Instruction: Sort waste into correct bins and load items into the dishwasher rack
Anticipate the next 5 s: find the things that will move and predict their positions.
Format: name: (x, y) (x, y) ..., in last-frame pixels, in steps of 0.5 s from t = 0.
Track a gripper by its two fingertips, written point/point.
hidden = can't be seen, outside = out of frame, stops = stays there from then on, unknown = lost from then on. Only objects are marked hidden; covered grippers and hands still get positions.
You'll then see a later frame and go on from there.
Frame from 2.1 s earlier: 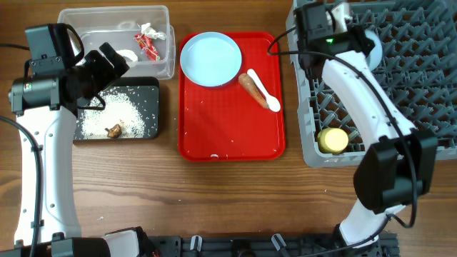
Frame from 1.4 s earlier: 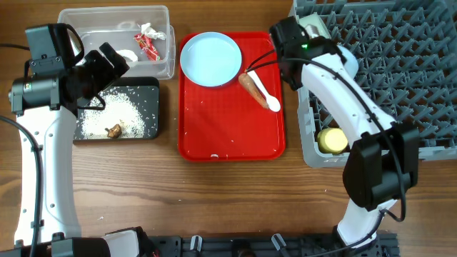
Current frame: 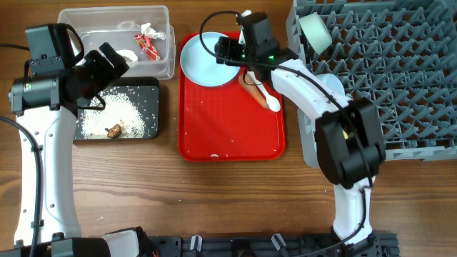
light blue plate: (211, 59) (211, 59) (206, 61) (225, 51) (310, 21) hidden (357, 41) (358, 38) stops
robot's left gripper: (95, 86)/(123, 60) (95, 86)/(123, 60) (95, 86)/(123, 60) (95, 86)/(123, 60) (95, 86)/(123, 60) (95, 86)/(123, 60) (95, 86)/(123, 60) (95, 86)/(123, 60) (95, 86)/(123, 60) (96, 86)/(124, 60) (159, 77)/(183, 61)
robot's right gripper: (217, 48)/(241, 51) (236, 60)/(244, 62) (236, 66)/(236, 66) (257, 49)/(257, 49) (342, 7)/(342, 7) outside (386, 5)/(386, 5) (351, 26)/(388, 10) (276, 37)/(305, 27) (254, 64)/(279, 59) (283, 46)/(313, 45)

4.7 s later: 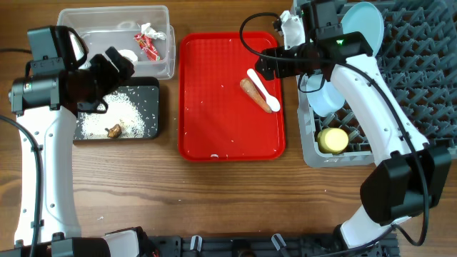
orange carrot: (255, 95) (255, 95) (255, 95) (255, 96) (255, 97) (248, 97) (214, 94) (125, 80) (123, 112) stops
robot's left gripper: (105, 91)/(132, 65) (221, 81)/(241, 71) (243, 95)/(267, 85) (238, 102)/(257, 97) (232, 95)/(252, 91) (250, 101)/(256, 99) (216, 87)/(218, 86) (123, 80)/(125, 78) (124, 118)/(126, 112) (110, 112)/(121, 90) (101, 105)/(120, 72)
robot's right gripper: (257, 67)/(282, 62) (314, 33)/(348, 36) (321, 38)/(355, 43) (320, 39)/(355, 44) (320, 41)/(355, 46) (320, 42)/(355, 48) (320, 42)/(355, 48) (320, 43)/(355, 48) (320, 43)/(355, 48) (276, 43)/(312, 38) (257, 85)/(277, 82)

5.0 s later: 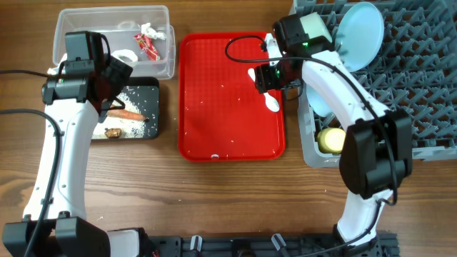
white plastic spoon: (264, 91) (264, 91) (265, 90) (264, 95) (267, 84) (346, 72) (396, 91) (379, 111) stops
robot's right gripper: (257, 85)/(277, 82) (256, 85)/(270, 80) (264, 89)/(268, 87) (264, 94)/(266, 94) (265, 89)/(267, 89) (342, 56)/(345, 57) (400, 87)/(401, 90) (396, 87)/(399, 103) (344, 64)/(368, 85) (331, 66)/(345, 98) (327, 78)/(369, 74)

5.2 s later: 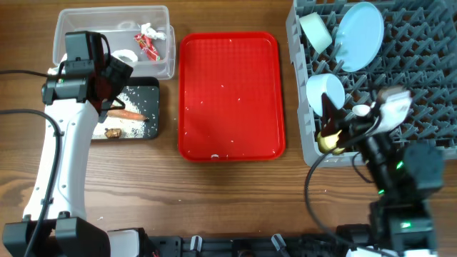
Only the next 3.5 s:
robot's left gripper: (101, 105)/(121, 72) (101, 105)/(121, 72) (101, 105)/(121, 72) (101, 105)/(121, 72) (89, 83)/(116, 57) (110, 128)/(141, 119) (108, 137)/(139, 128) (110, 141)/(140, 131)
robot's right gripper: (322, 97)/(365, 86) (310, 135)/(347, 125) stops

